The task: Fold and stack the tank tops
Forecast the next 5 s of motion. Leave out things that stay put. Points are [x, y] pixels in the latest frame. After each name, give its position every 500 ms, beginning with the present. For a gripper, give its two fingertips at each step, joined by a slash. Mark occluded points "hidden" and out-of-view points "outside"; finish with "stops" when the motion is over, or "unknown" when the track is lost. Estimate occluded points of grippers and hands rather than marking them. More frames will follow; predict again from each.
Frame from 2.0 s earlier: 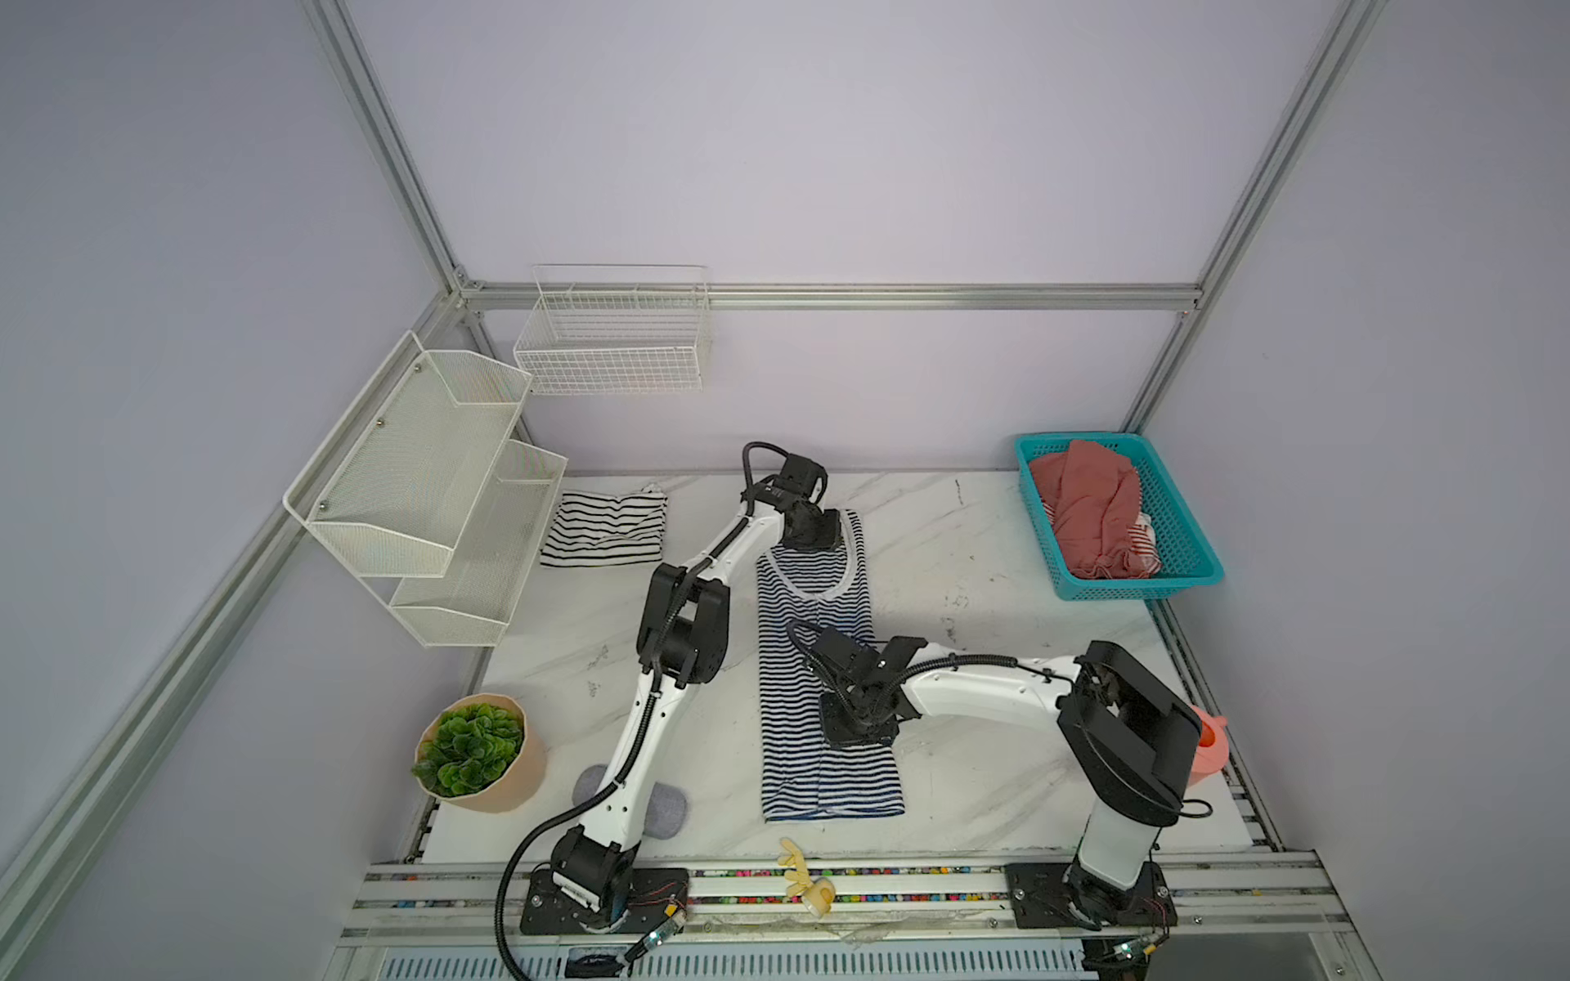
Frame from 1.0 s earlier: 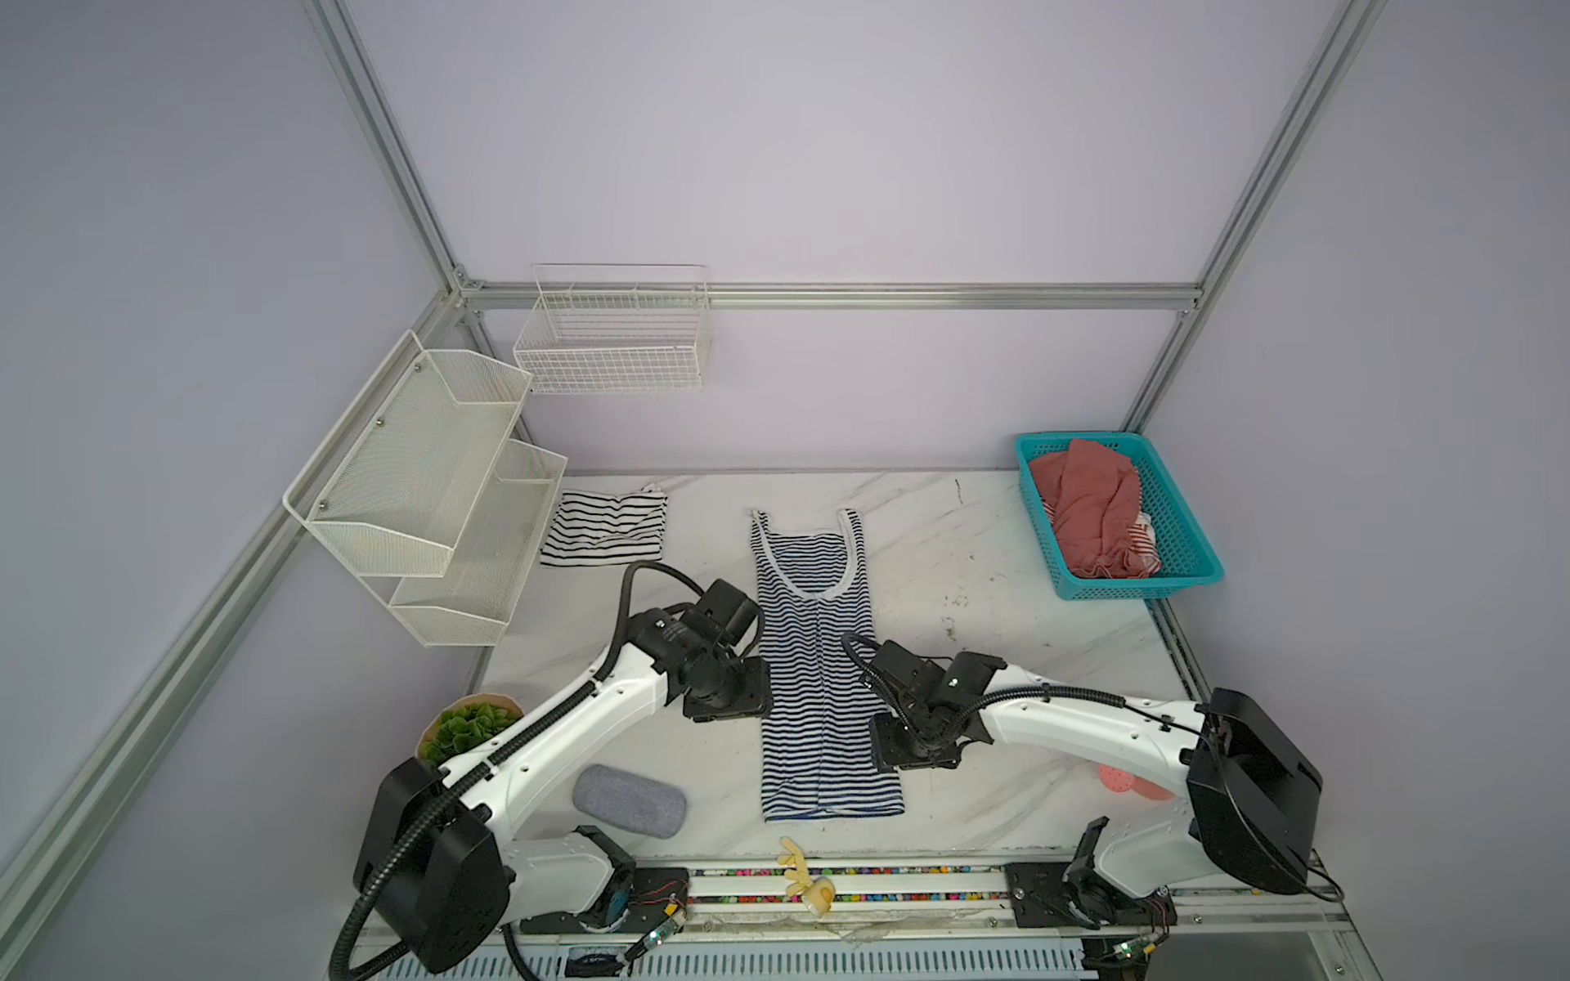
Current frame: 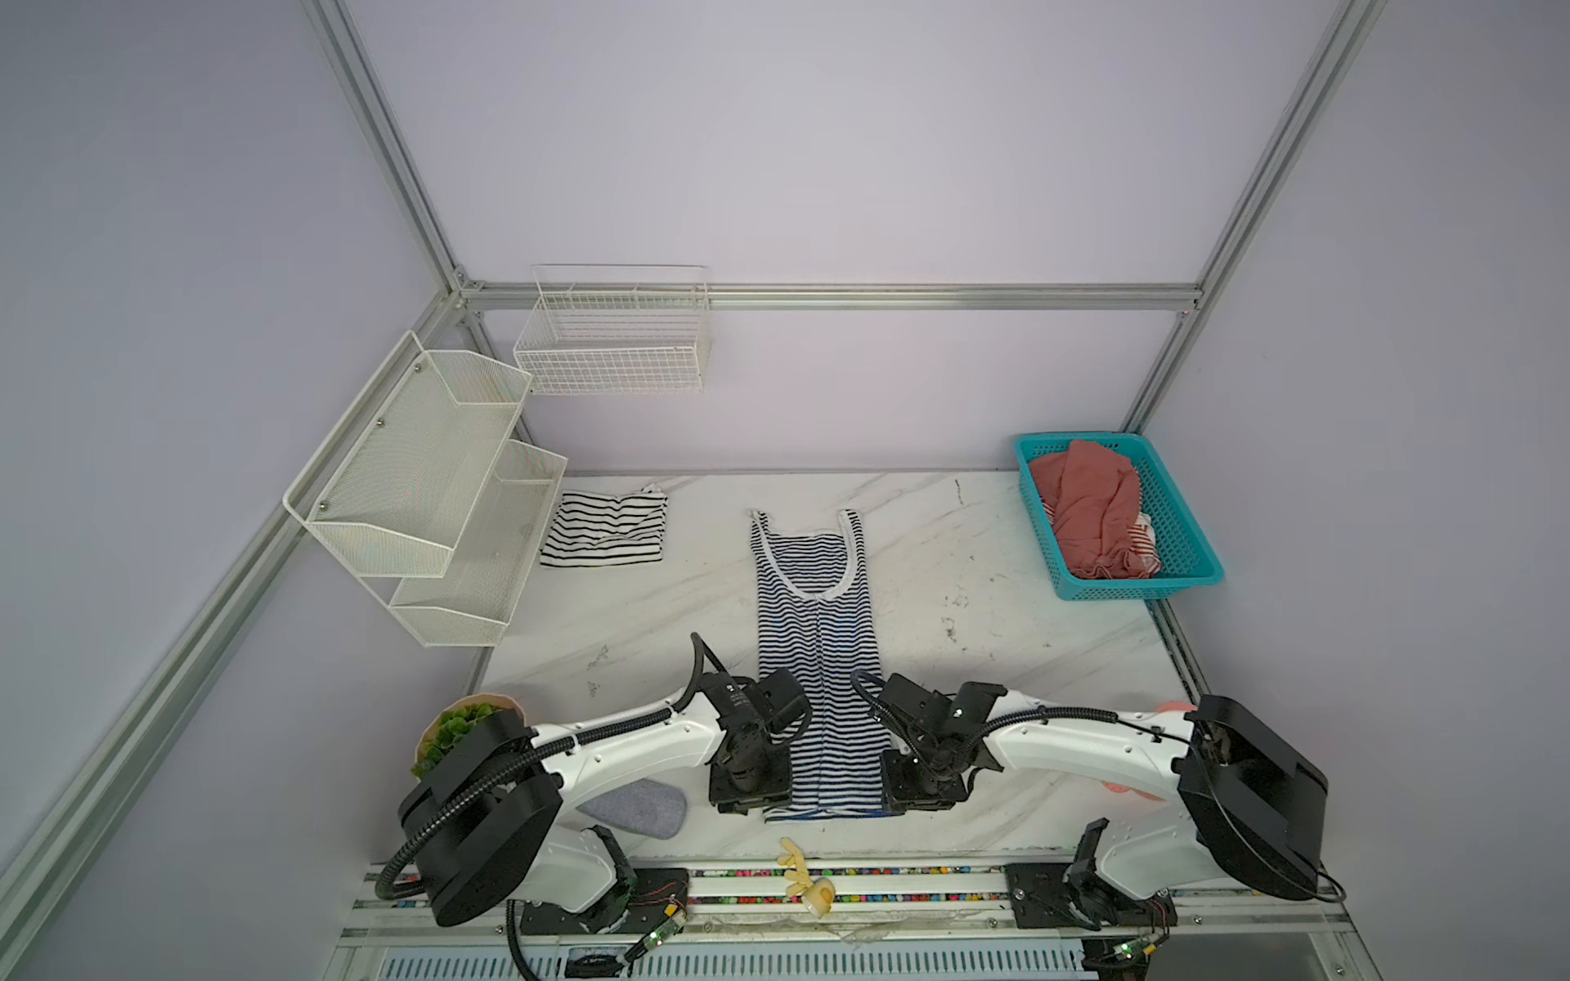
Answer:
navy striped tank top: [822, 677] [819, 672] [816, 650] [815, 621] [815, 610] [816, 604] [816, 594] [815, 583] stops
left gripper: [780, 807]/[780, 792] [782, 801]/[782, 792] [784, 755]/[784, 750] [787, 673]/[787, 668] [783, 613]/[783, 608] [781, 603]/[781, 598] [780, 585]/[780, 580] [776, 563]/[777, 556] [755, 548]/[763, 530] [753, 576]/[763, 557] [756, 614]/[766, 597]
right gripper: [888, 807]/[886, 790] [877, 792]/[876, 781] [867, 748]/[867, 741] [858, 671]/[858, 664] [856, 614]/[856, 607] [852, 595]/[852, 588] [856, 582]/[856, 575] [864, 568]/[862, 560] [878, 550]/[867, 537] [879, 579]/[869, 562] [877, 619]/[870, 600]

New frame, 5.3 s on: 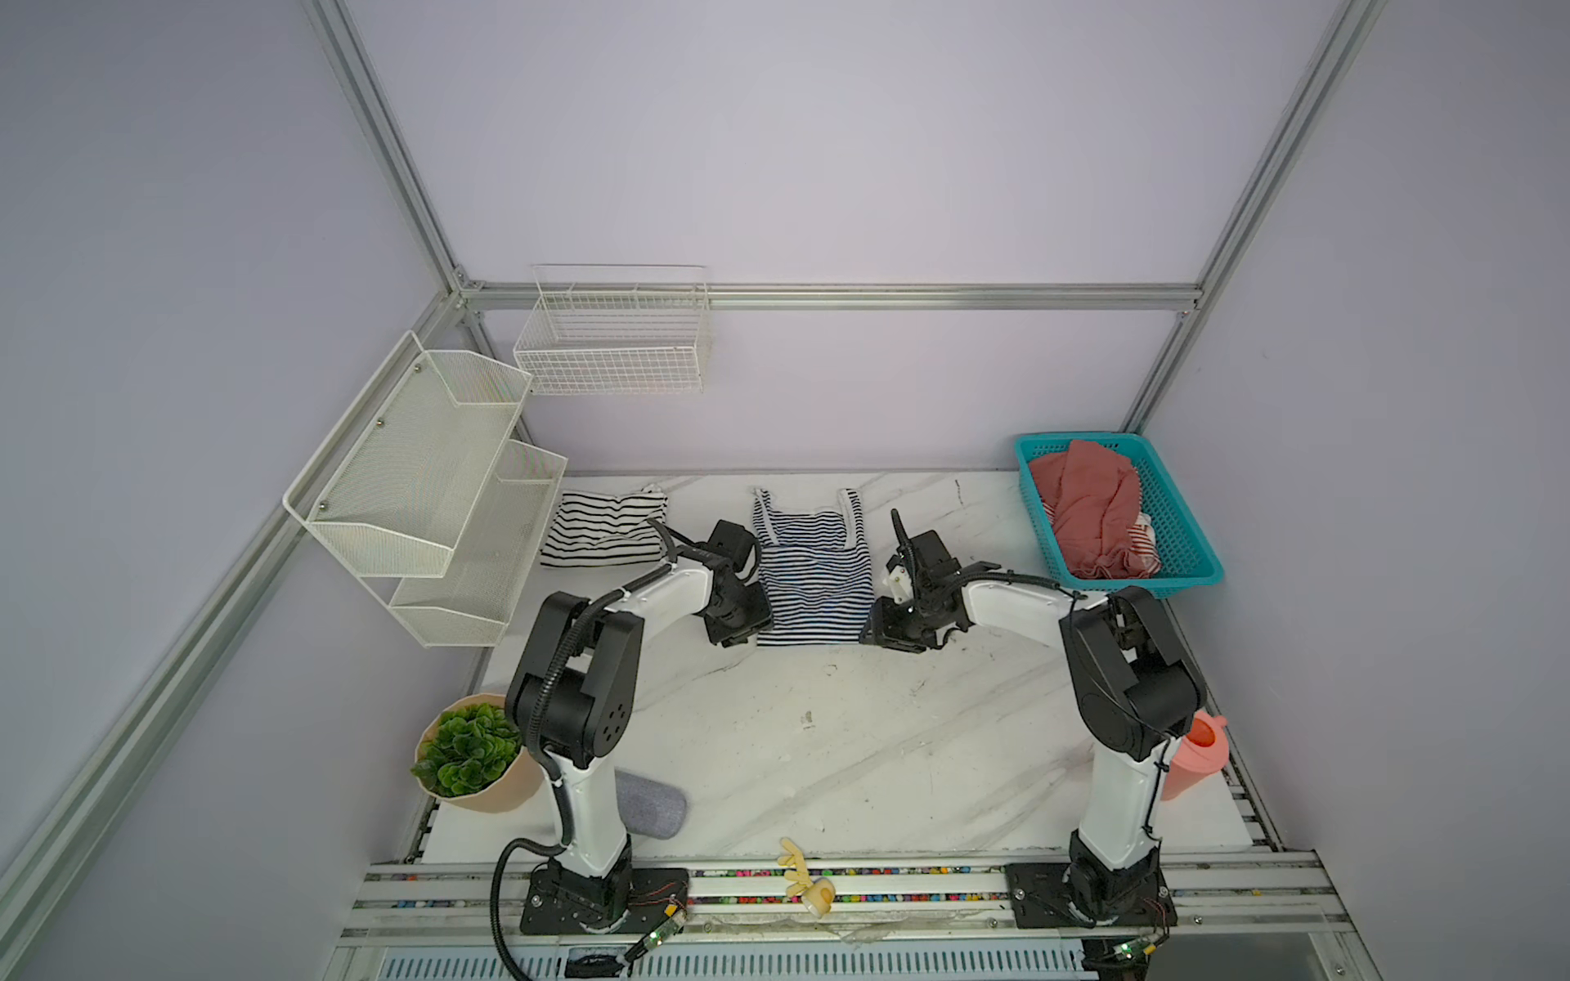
navy striped tank top: [815, 576] [815, 576] [816, 581] [822, 611] [832, 645] [835, 625] [835, 624] [814, 630] [781, 611] [778, 602] [778, 598]
left gripper: [758, 638]/[768, 620] [758, 639]/[768, 623] [761, 643]/[768, 633] [767, 666]/[771, 659] [773, 694]/[775, 687] [785, 639]/[787, 632] [788, 613]/[791, 605] [766, 610]/[769, 603] [731, 588]/[736, 580] [711, 583]/[719, 566] [707, 600]/[721, 578]
right gripper: [876, 643]/[871, 623] [874, 643]/[869, 626] [873, 645]/[870, 635] [876, 665]/[874, 658] [883, 684]/[881, 677] [885, 638]/[882, 631] [889, 619]/[886, 611] [875, 610]/[873, 602] [831, 566]/[828, 558] [828, 545]/[816, 533] [838, 557]/[821, 543]

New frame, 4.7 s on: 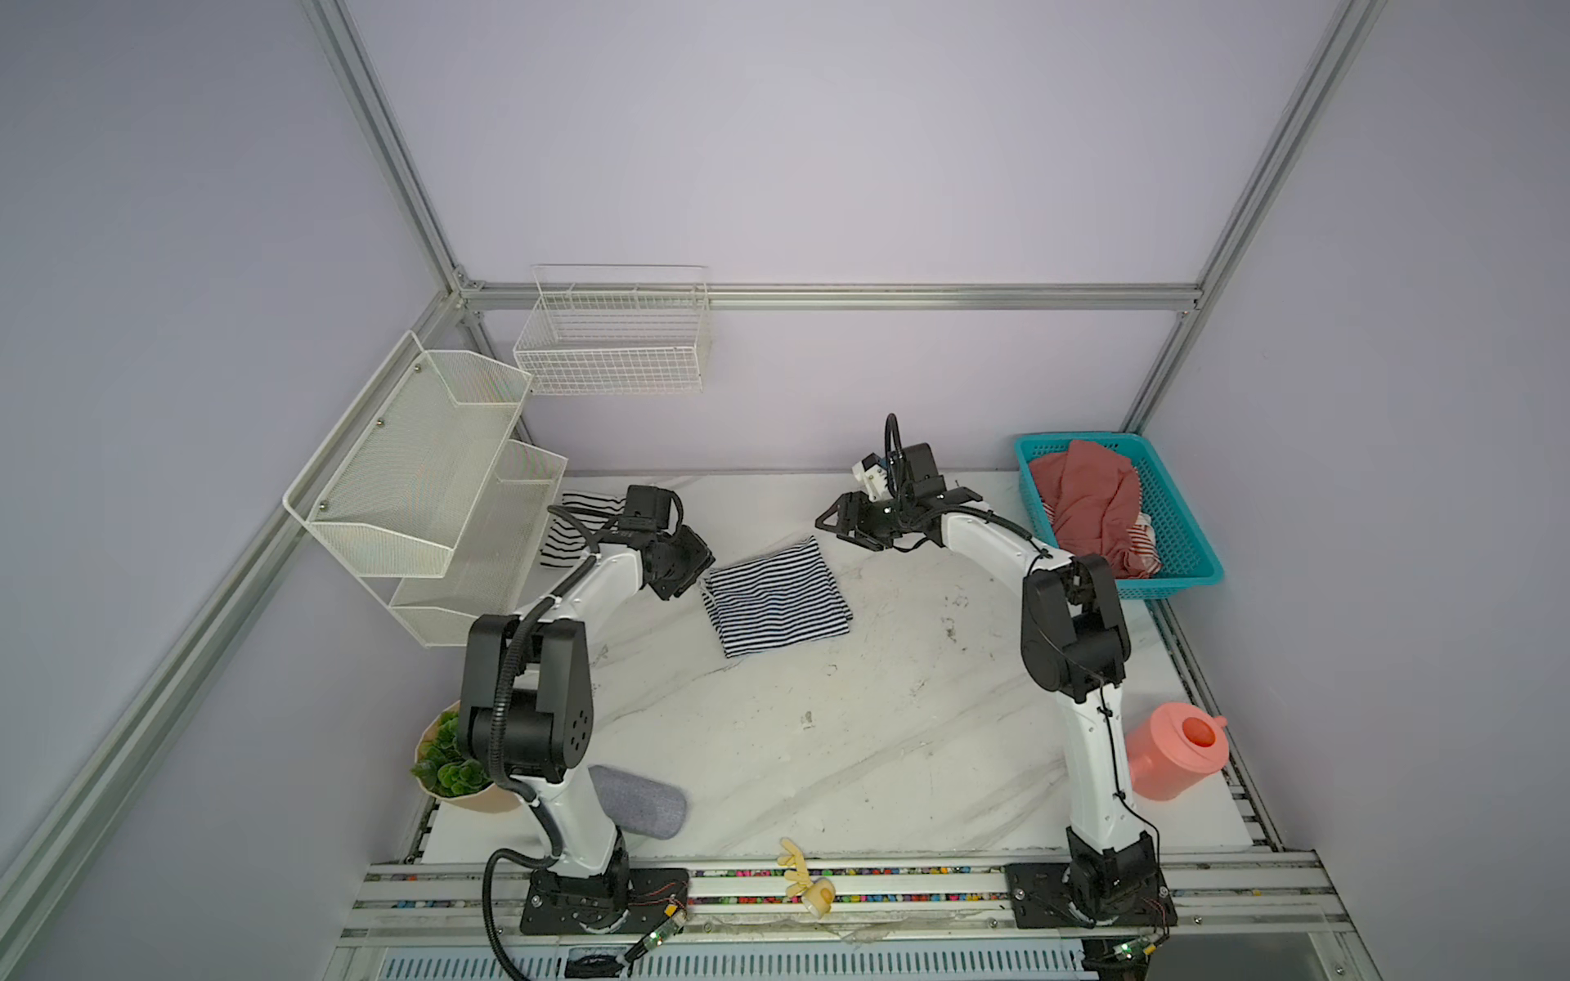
navy striped tank top: [778, 598] [778, 598] [778, 598] [774, 583] [769, 566] [762, 548] [714, 532] [687, 529] [652, 517] [636, 521] [625, 527]
left gripper: [702, 581]/[711, 559] [711, 616]/[729, 594] [718, 618]/[737, 598] [725, 591]/[740, 576] [732, 561]/[742, 549] [736, 531]/[741, 524] [700, 512]/[705, 505] [678, 507]/[683, 499] [655, 493]/[660, 486] [634, 499]/[639, 492] [624, 516]/[630, 506]
right gripper: [832, 537]/[815, 522] [844, 574]/[827, 562] [835, 593]/[818, 579] [845, 592]/[828, 577] [857, 588]/[841, 573] [869, 585]/[854, 570] [871, 601]/[854, 586] stops

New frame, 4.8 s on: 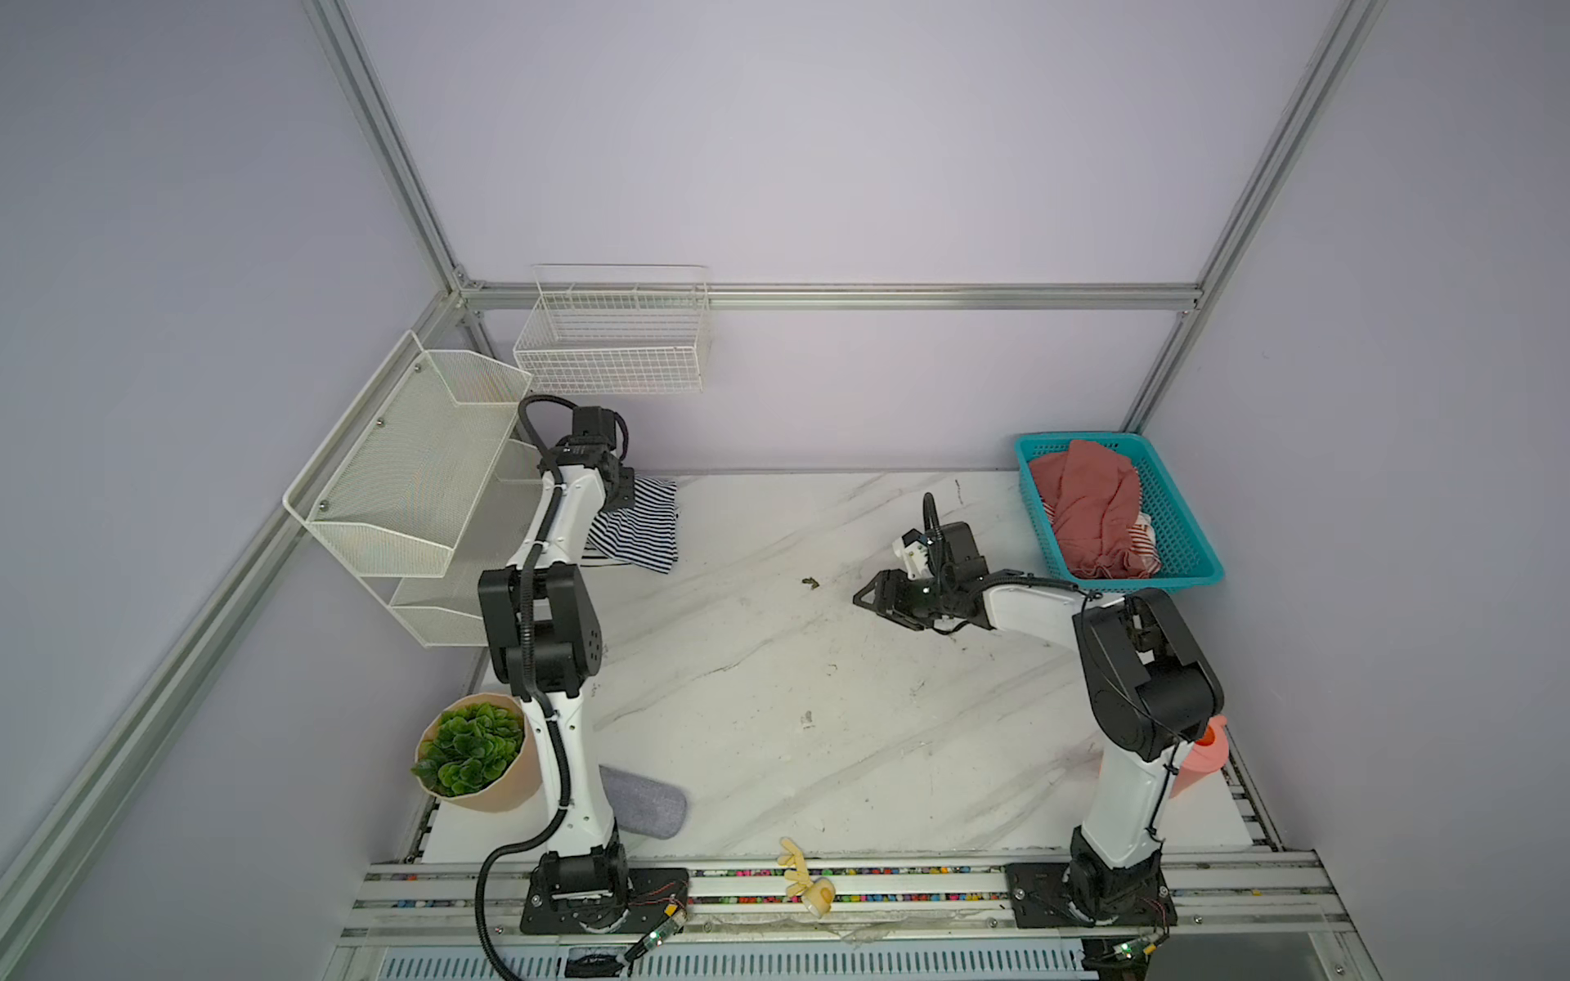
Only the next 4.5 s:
left gripper: [623, 505]/[628, 498] [625, 527]/[633, 515] [638, 495]/[638, 466] [686, 495]/[681, 457] [692, 577]/[690, 537] [691, 647]/[693, 605] [682, 645]/[681, 602] [674, 643]/[670, 599] stops
right gripper: [871, 613]/[854, 598] [871, 613]/[854, 598] [868, 611]/[851, 596] [866, 597]/[849, 582] [939, 602]/[935, 571] [998, 615]/[1005, 573] [995, 614]/[1001, 570] stops

